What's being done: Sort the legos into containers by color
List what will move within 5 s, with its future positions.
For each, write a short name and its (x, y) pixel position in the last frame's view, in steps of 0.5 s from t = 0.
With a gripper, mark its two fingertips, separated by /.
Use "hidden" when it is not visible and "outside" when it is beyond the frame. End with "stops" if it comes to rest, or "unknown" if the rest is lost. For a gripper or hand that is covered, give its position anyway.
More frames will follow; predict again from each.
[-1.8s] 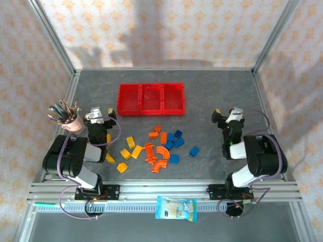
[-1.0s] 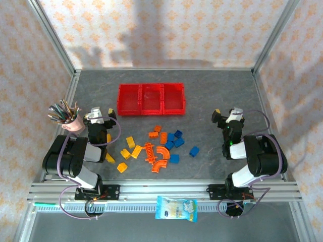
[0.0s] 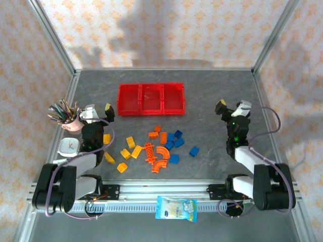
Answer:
robot's left gripper: (88, 108)/(106, 104) (92, 111)/(106, 104) (114, 118)/(128, 111) (137, 129)/(152, 125) (145, 131)/(160, 129) (147, 133)/(158, 133) (148, 131)/(156, 131) (133, 114)/(141, 112) (122, 94)/(129, 92) (123, 90)/(133, 88) (127, 96)/(139, 93)
robot's right gripper: (223, 101)/(240, 106) (222, 102)/(235, 112) (200, 111)/(214, 118) (178, 126)/(193, 128) (177, 126)/(192, 128) (177, 126)/(193, 128) (176, 123)/(192, 125) (167, 117)/(183, 119) (160, 111)/(176, 113) (160, 108)/(175, 110) (168, 112)/(184, 114)

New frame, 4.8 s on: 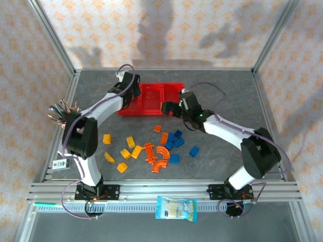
robot's left gripper: (123, 91)/(134, 88) (146, 113)/(157, 112) (151, 125)/(162, 126) (153, 126)/(163, 127) (153, 126)/(161, 127) (155, 127)/(160, 127) (144, 112)/(149, 112) (125, 95)/(129, 93) (123, 92)/(131, 90) (126, 95)/(135, 93) (147, 120)/(157, 120)
robot's right gripper: (164, 107)/(180, 109) (172, 121)/(187, 123) (176, 123)/(192, 126) (176, 123)/(191, 126) (176, 123)/(191, 127) (176, 124)/(191, 127) (169, 117)/(184, 119) (162, 114)/(177, 116) (162, 110)/(177, 112) (165, 113)/(180, 114) (175, 122)/(191, 124)

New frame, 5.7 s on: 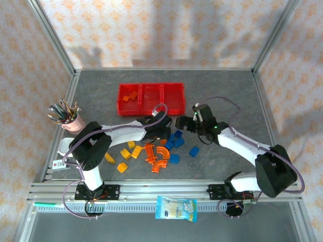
long orange brick: (164, 138) (164, 139) (164, 139) (162, 139) (161, 139) (159, 139) (142, 115) hidden hidden (129, 104) (129, 104)
robot's left gripper: (157, 132)/(167, 133) (161, 132)/(172, 133) (158, 130)/(169, 132) (156, 133)/(168, 134) (157, 134)/(165, 135) (157, 133)/(163, 134) (139, 111)/(144, 110) (123, 88)/(130, 86) (122, 87)/(131, 85) (134, 117)/(145, 115) (144, 143)/(155, 142)
robot's right gripper: (178, 122)/(194, 125) (179, 121)/(195, 124) (180, 121)/(195, 124) (180, 121)/(195, 124) (180, 122)/(196, 124) (180, 122)/(196, 124) (173, 118)/(188, 120) (168, 111)/(183, 113) (168, 111)/(184, 113) (168, 128)/(184, 128) (170, 137)/(186, 136)

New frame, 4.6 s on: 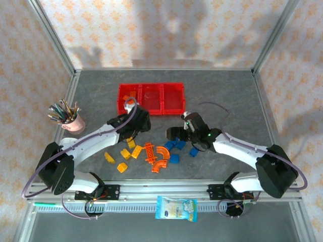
orange lego chassis plate: (150, 153) (150, 153) (150, 154) (149, 154) (138, 121) (133, 109) (129, 100) stops
robot's left gripper: (135, 124)/(146, 122) (143, 146)/(155, 145) (144, 152)/(154, 151) (146, 152)/(151, 151) (134, 119)/(139, 117) (124, 92)/(130, 90) (122, 94)/(131, 91) (137, 124)/(147, 124) (155, 139)/(164, 143) (155, 144)/(163, 149) (159, 143)/(166, 147)
robot's right gripper: (169, 133)/(184, 132) (171, 137)/(186, 136) (171, 136)/(187, 135) (171, 136)/(187, 135) (167, 123)/(182, 124) (168, 118)/(184, 120) (168, 116)/(183, 118) (173, 130)/(189, 131) (177, 134)/(192, 135) stops

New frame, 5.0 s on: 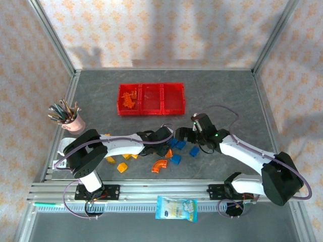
orange curved piece: (166, 151) (164, 151) (163, 145) (155, 135) (142, 107) (133, 92) stops
robot's left gripper: (159, 143)/(166, 147) (157, 145)/(162, 147) (154, 146)/(155, 147) (148, 140)/(148, 140) (127, 103)/(127, 103) (122, 93)/(127, 91) (131, 106)/(137, 105) (148, 147)/(154, 148) (155, 159)/(165, 164) stops
robot's right gripper: (178, 135)/(193, 136) (178, 134)/(193, 136) (177, 135)/(193, 137) (174, 129)/(190, 131) (166, 118)/(181, 120) (166, 117)/(181, 118) (167, 124)/(182, 125) (173, 140)/(188, 139) (175, 143)/(190, 142) (180, 140)/(195, 141) (180, 140)/(195, 141)

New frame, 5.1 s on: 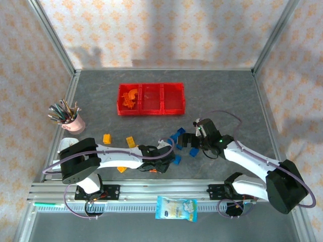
orange curved piece: (157, 165) (158, 165) (158, 164) (158, 164) (158, 164) (159, 163) (151, 143) (133, 99) stops
robot's left gripper: (156, 159)/(165, 164) (157, 159)/(164, 163) (152, 147)/(159, 150) (155, 156)/(166, 162) (157, 157)/(165, 162) (158, 157)/(163, 160) (147, 140)/(152, 142) (121, 93)/(126, 92) (121, 89)/(129, 88) (135, 101)/(145, 101) (160, 132)/(172, 137)
robot's right gripper: (180, 140)/(195, 141) (180, 140)/(195, 141) (177, 133)/(192, 134) (178, 136)/(193, 136) (178, 136)/(193, 137) (178, 136)/(193, 137) (175, 131)/(190, 132) (168, 118)/(182, 120) (168, 118)/(183, 119) (176, 124)/(191, 126) (184, 133)/(199, 137)

